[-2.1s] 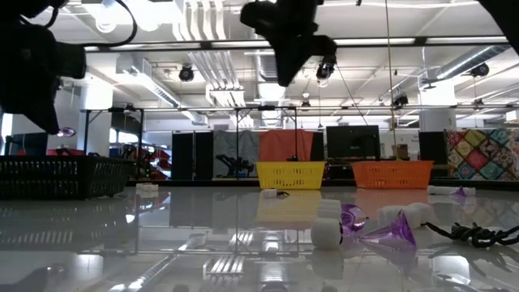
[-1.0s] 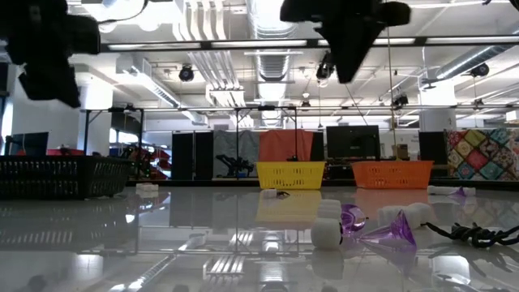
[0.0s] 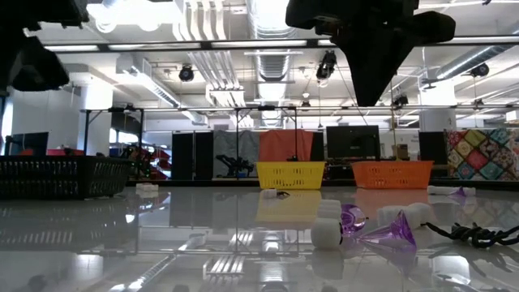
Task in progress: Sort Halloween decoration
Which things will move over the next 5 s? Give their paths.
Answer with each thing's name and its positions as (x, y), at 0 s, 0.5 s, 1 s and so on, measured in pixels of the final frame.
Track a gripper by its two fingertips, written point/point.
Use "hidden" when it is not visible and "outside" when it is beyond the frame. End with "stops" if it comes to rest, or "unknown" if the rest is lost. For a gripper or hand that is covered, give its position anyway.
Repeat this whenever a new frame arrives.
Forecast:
small white skull: hidden hidden hidden hidden hidden (5, 187) (165, 105) (187, 85) (209, 66) (231, 47) (234, 44)
robot's left gripper: outside outside outside outside outside outside (161, 111)/(161, 111) (220, 80)/(220, 80) (228, 74)/(228, 74) (234, 49)/(234, 48) (233, 48)/(233, 48)
robot's right gripper: (368, 106)/(370, 106) (366, 102)/(369, 102) (376, 98)/(378, 98) (377, 97)/(380, 98) (378, 97)/(381, 97) (366, 92)/(368, 92) (349, 57)/(351, 58) (349, 51)/(351, 51) (283, 52)/(285, 52) (251, 51)/(252, 52) (243, 41)/(244, 42)

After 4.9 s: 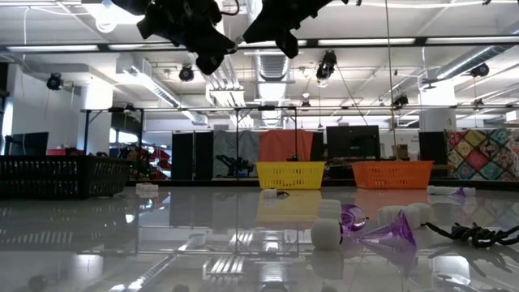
robot's right gripper: (244, 39)/(245, 41) (239, 59)/(239, 60) (242, 68)/(242, 69) (244, 69)/(244, 70) (244, 69)/(244, 70) (243, 69)/(244, 70) (245, 74)/(246, 75) (249, 78)/(252, 82) (246, 67)/(249, 75) (240, 62)/(244, 69) (236, 58)/(240, 66)

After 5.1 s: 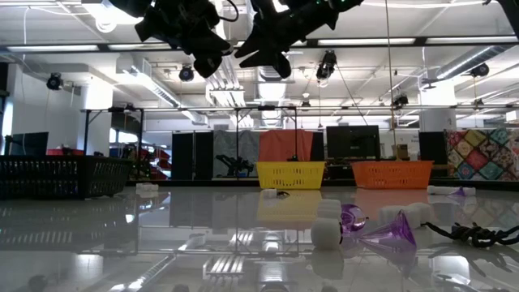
small white skull: (229, 46) (227, 50) (226, 51) (226, 52) (229, 55) (230, 54) (230, 51) (230, 51) (231, 54) (234, 59) (256, 76)
robot's left gripper: (229, 50)/(229, 50) (226, 54)/(226, 54) (226, 55)/(226, 55) (225, 55)/(225, 54) (227, 59)/(227, 59) (230, 57)/(230, 57) (232, 54)/(232, 53) (231, 54)/(231, 53) (232, 55)/(231, 53) (233, 60)/(231, 53) (231, 69)/(230, 63)
robot's right gripper: (236, 58)/(240, 65) (232, 29)/(234, 38) (229, 44)/(231, 51) (232, 49)/(234, 55) (231, 45)/(234, 52) (233, 51)/(236, 58) (233, 51)/(236, 57) (233, 51)/(233, 52) (235, 54)/(235, 55) (240, 63)/(240, 63) (252, 65)/(252, 65)

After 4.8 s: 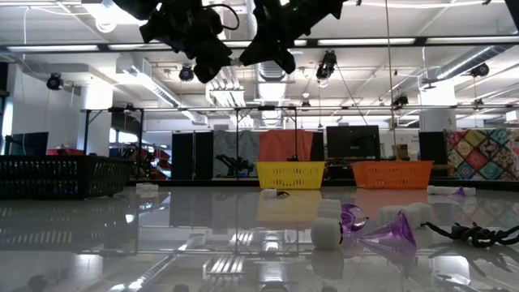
small white skull: (237, 62) (287, 97) (345, 130) hidden hidden hidden hidden hidden hidden hidden hidden
robot's left gripper: (233, 62)/(231, 54) (218, 72)/(216, 66) (198, 84)/(197, 78) (194, 85)/(192, 79) (194, 85)/(192, 80) (174, 88)/(172, 80) (162, 84)/(159, 76) (161, 94)/(158, 88) stops
robot's right gripper: (244, 63)/(244, 64) (295, 97)/(295, 97) (350, 128)/(350, 128) (390, 157)/(390, 157) (389, 157)/(393, 154) (380, 150)/(387, 149) (368, 123)/(379, 126) (392, 105)/(408, 111) (415, 104)/(448, 120) (397, 135)/(431, 156) (470, 221)/(503, 223)

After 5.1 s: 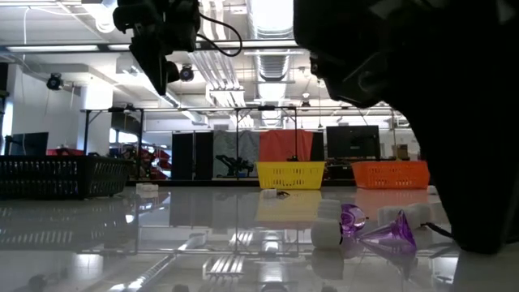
black plastic spider: (475, 234) (475, 234) (469, 227) (436, 131) (379, 210) (379, 210) hidden hidden hidden hidden hidden
robot's right gripper: (486, 242)/(517, 237) (479, 256)/(501, 251) (498, 233)/(498, 233) (442, 125)/(442, 125) (353, 108)/(353, 108) (352, 108)/(358, 110) (364, 164)/(386, 168) (368, 200)/(393, 204) (391, 225)/(409, 226) (402, 219)/(403, 219) (368, 147)/(368, 147)

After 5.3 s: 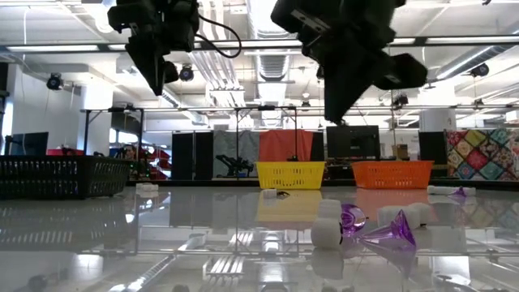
black plastic spider: (340, 122) (327, 129) (314, 135) (306, 139) hidden hidden hidden hidden hidden hidden hidden
robot's left gripper: (157, 94)/(153, 88) (157, 94)/(153, 88) (157, 94)/(153, 88) (155, 94)/(153, 88) (152, 105)/(152, 101) (142, 145)/(142, 143) (149, 154)/(151, 154) (146, 172)/(147, 173) (142, 185)/(143, 185) (158, 178)/(158, 178) (185, 165)/(187, 164)
robot's right gripper: (332, 122)/(332, 122) (307, 134)/(307, 134) (304, 140)/(304, 140) (300, 139)/(300, 139) (298, 137)/(300, 138) (305, 132)/(312, 135) (300, 128)/(307, 132) (298, 126)/(305, 131) stops

